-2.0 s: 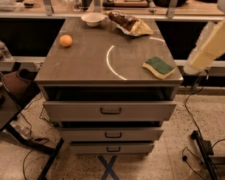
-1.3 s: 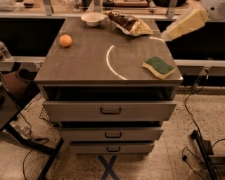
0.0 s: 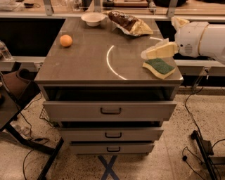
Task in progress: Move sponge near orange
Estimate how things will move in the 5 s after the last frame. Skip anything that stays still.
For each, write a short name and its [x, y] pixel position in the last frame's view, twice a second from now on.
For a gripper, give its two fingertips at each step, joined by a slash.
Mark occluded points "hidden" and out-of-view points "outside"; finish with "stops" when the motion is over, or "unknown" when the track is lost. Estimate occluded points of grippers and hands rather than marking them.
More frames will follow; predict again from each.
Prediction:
white gripper with yellow fingers: [143, 55]/[174, 20] [149, 58]/[179, 23] [156, 60]/[185, 27] [160, 65]/[187, 33] [156, 70]/[182, 40] [153, 75]/[177, 45] [153, 77]/[176, 48] [153, 78]/[176, 50] [152, 78]/[172, 55] [153, 74]/[166, 59] [153, 72]/[163, 60]

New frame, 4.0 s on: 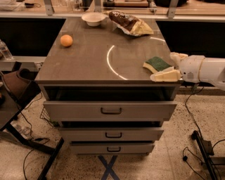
green and yellow sponge: [159, 67] [158, 67] [157, 67] [156, 67] [155, 67] [155, 57] [147, 44] [135, 36] [117, 39] [99, 43] [87, 45]
white gripper with yellow fingers: [152, 78]/[172, 55] [153, 74]/[166, 59] [153, 72]/[163, 60] [152, 72]/[161, 60] [150, 71]/[160, 59] [150, 62]/[160, 48] [143, 49]/[152, 35] [131, 41]/[140, 27] [113, 43]/[121, 30] [96, 47]/[104, 35] [84, 49]/[91, 37]

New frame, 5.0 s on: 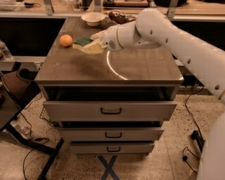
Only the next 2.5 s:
green and yellow sponge: [87, 45] [79, 48] [75, 50] [72, 52] [70, 54] [69, 55]
white gripper with yellow fingers: [84, 49]/[91, 37] [76, 52]/[83, 40] [72, 54]/[79, 42] [69, 55]/[76, 44] [67, 57]/[75, 45] [65, 58]/[74, 46]

